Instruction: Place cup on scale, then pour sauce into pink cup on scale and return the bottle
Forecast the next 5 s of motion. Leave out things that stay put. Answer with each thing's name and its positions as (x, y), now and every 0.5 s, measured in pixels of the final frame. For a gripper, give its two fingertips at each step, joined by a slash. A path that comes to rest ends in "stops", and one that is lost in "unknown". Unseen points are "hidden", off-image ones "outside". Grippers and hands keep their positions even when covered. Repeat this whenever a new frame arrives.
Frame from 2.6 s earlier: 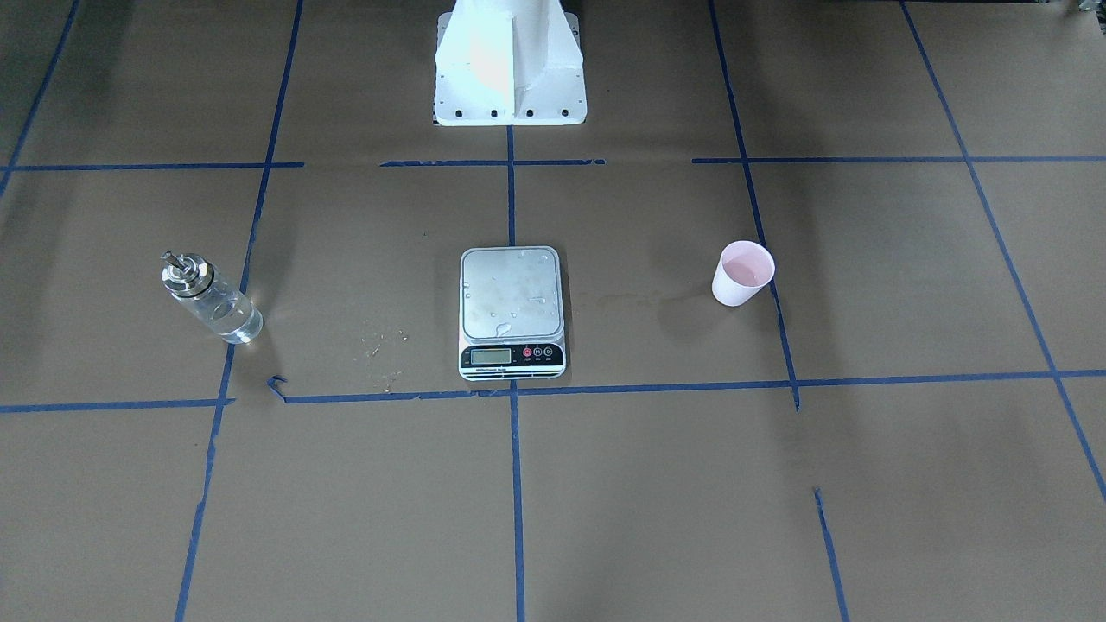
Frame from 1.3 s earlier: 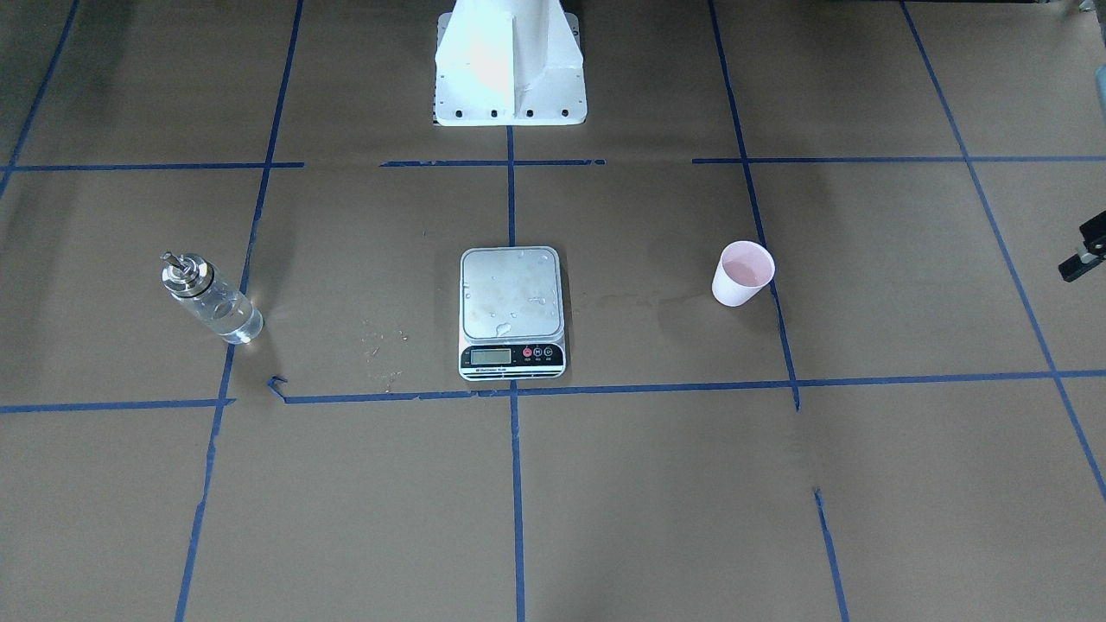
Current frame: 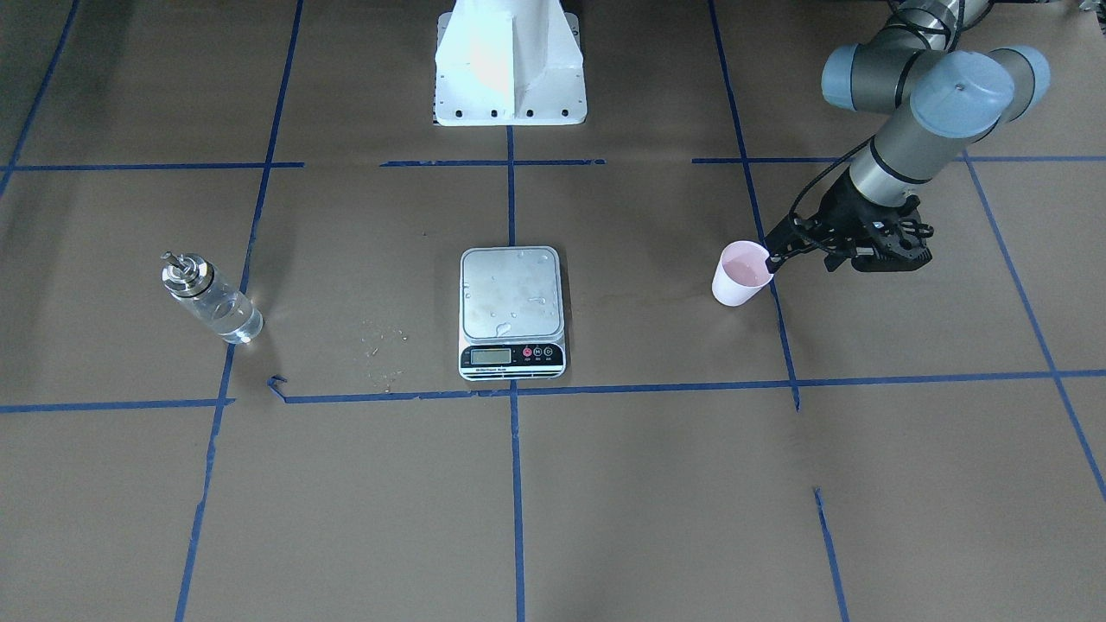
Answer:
pink cup: (741, 273) (741, 273) (736, 266) (730, 257) (639, 251) (542, 249) (525, 260) (510, 270) stops
robot's left gripper: (826, 267)/(772, 267) (806, 262)/(754, 262) (782, 266)/(748, 265) (758, 258)/(756, 258) (675, 242)/(673, 242) (561, 241)/(559, 241) (536, 254)/(534, 254) (536, 259)/(533, 260) (541, 260)/(516, 264) (576, 237)/(510, 242) (695, 233)/(622, 235)

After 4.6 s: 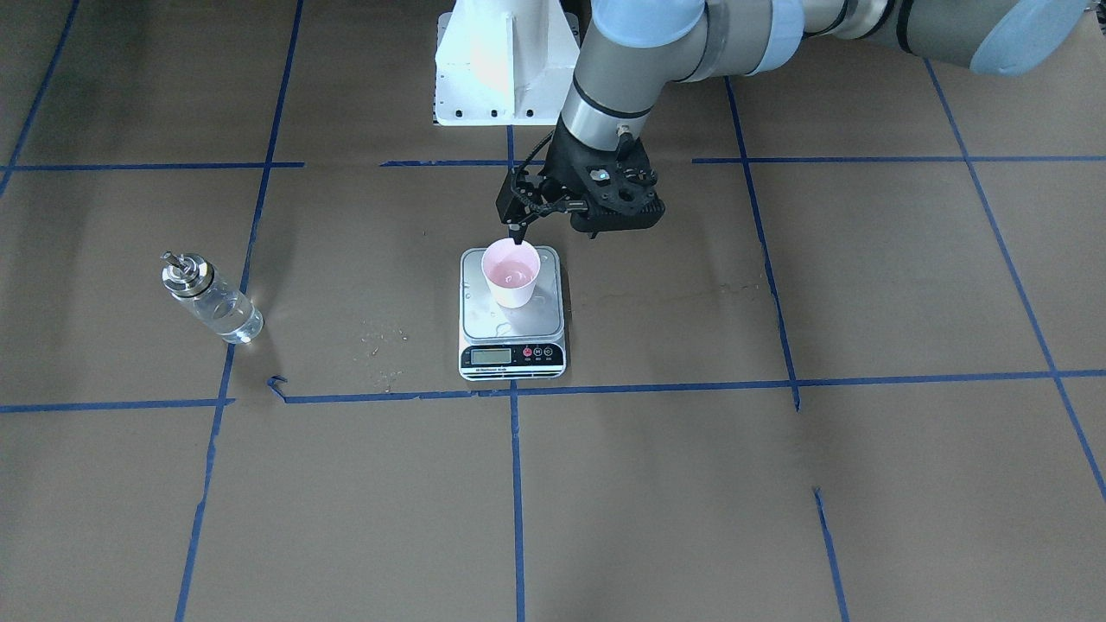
clear glass bottle with metal spout: (214, 301) (214, 301) (214, 301) (214, 301) (214, 301) (215, 301) (216, 300) (218, 299) (229, 294) (265, 277) (300, 260)
robot's left gripper: (585, 234)/(518, 239) (719, 235)/(645, 236) (873, 253)/(794, 250) (1039, 270)/(949, 257) outside/(1025, 263) outside/(1029, 265) outside/(1028, 267) outside/(1027, 270) outside/(1027, 270) outside/(1044, 274) outside
robot's right gripper: outside outside (145, 156)/(77, 150) (222, 194)/(155, 186) (255, 267)/(191, 259) (255, 299)/(190, 289) (259, 317)/(193, 306) (248, 326)/(186, 315) (243, 317)/(192, 311) (274, 287)/(217, 286) (321, 280)/(262, 280)

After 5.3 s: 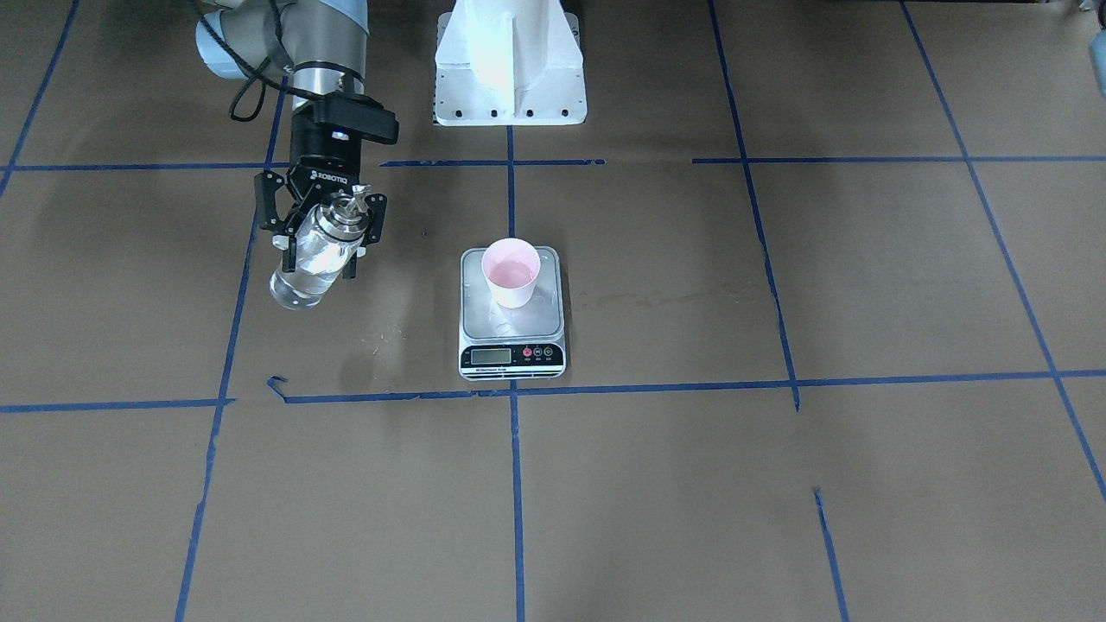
clear glass bottle with metal spout: (320, 251) (347, 244) (363, 253) (376, 263) (381, 263) (385, 264) (389, 266) (390, 273) (392, 280) (393, 278) (394, 265)
robot's right gripper: (344, 277)/(291, 272) (364, 269)/(328, 256) (374, 269)/(352, 252) (382, 290)/(365, 273) (376, 301)/(366, 285) (389, 294)/(385, 277) (387, 290)/(395, 271) (381, 290)/(395, 273) (391, 301)/(392, 284) (413, 309)/(397, 296) (433, 296)/(400, 289)

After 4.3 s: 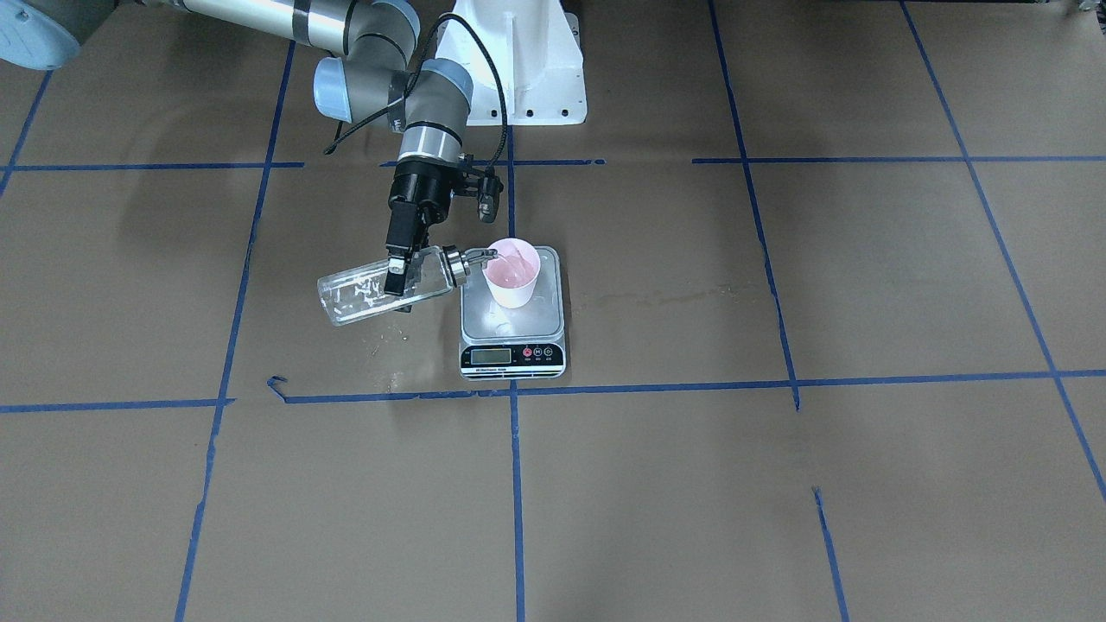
clear glass bottle with metal spout: (392, 283) (393, 270) (394, 257) (326, 263) (258, 270) (217, 276) (212, 282) (209, 286) stops
robot's right gripper: (400, 309)/(393, 293) (428, 306)/(403, 296) (417, 280)/(373, 275) (308, 286)/(252, 282) (252, 288)/(198, 283) (240, 300)/(191, 293) (235, 305)/(188, 297) (232, 310)/(186, 301) (227, 316)/(181, 306) (225, 318)/(179, 308) (236, 308)/(171, 294)

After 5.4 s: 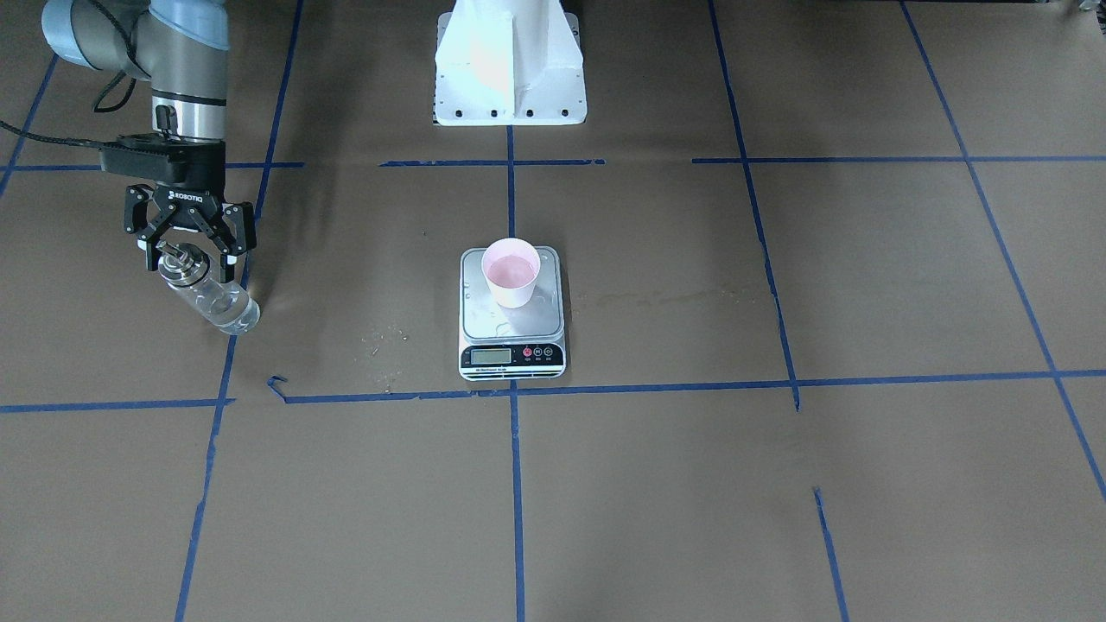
robot's right gripper: (225, 280)/(158, 269) (229, 262)/(165, 253) (225, 230)/(162, 219) (234, 151)/(170, 141) (170, 97)/(90, 91) outside outside outside outside outside outside

